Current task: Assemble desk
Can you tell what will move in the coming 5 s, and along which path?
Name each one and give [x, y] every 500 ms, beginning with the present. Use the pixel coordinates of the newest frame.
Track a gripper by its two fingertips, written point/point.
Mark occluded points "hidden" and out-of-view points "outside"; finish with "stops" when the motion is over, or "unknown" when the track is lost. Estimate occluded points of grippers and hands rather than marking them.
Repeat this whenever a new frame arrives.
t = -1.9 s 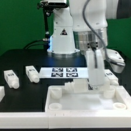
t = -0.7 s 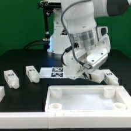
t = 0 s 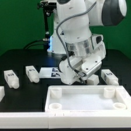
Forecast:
white table leg: [110, 78] [110, 78] [110, 78] [110, 78] [110, 78] [110, 78] [110, 78] [110, 78] [113, 76] [117, 73] [118, 73]
gripper: [90, 78]/[86, 83] [96, 70]/[86, 80] [102, 60]/[100, 70] [112, 63]/[121, 70] [112, 63]/[128, 67] [111, 66]/[130, 66] [104, 74]/[122, 72] [103, 79]/[120, 78] [111, 76]/[119, 76] [113, 74]/[118, 73] [123, 74]/[124, 72]

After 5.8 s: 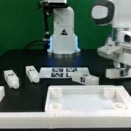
white table leg: [120, 73] [118, 74] [117, 75] [116, 75] stops
gripper: [124, 75]/[119, 73] [124, 75]/[117, 73] [124, 75]/[116, 74] [121, 76]/[114, 75] [127, 73]/[110, 70] [130, 70]/[116, 67] [127, 72]/[118, 68] [122, 72]/[123, 69] [118, 71]/[129, 68] [116, 70]/outside [113, 71]/outside

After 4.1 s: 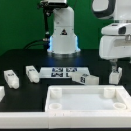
gripper: [117, 70]/[130, 68] [116, 70]/outside [112, 72]/outside [106, 73]/[126, 74] [100, 74]/[120, 74] [105, 67]/[124, 68] [108, 69]/[126, 73] [110, 70]/[128, 75] [111, 71]/[130, 73] [106, 73]/[125, 76] [107, 76]/[126, 77]

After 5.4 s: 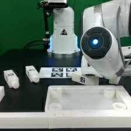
white table leg: [116, 76] [116, 76] [116, 75] [118, 66] [117, 68] [121, 60] [116, 56] [116, 58] [116, 56] [120, 67] [120, 71]
gripper: [108, 76]/[127, 75] [107, 75]/[125, 77] [110, 75]/[122, 76] [114, 66]/[122, 67] [113, 69]/[122, 69] [117, 54]/[126, 53] [109, 48]/[119, 46] [110, 49]/[121, 48] [110, 46]/[121, 44] [113, 57]/[125, 55] [113, 59]/[125, 58]

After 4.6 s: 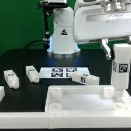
white table leg: [121, 70] [120, 71] [121, 75] [122, 79] [123, 82] [123, 83] [122, 85] stops
gripper: [114, 58]/[126, 57] [113, 60]/[125, 59] [118, 67]/[129, 66] [121, 71]/outside [117, 71]/[128, 69] [116, 76]/[128, 74] [116, 75]/[128, 74] [111, 76]/outside [108, 75]/outside [111, 74]/outside [117, 74]/[130, 74]

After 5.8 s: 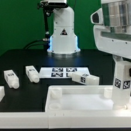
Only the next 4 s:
gripper: [124, 72]/outside [112, 70]/outside [110, 71]/outside [117, 70]/[129, 69] [116, 69]/[127, 70] [118, 69]/[125, 71] [113, 69]/outside [113, 69]/outside [120, 70]/outside

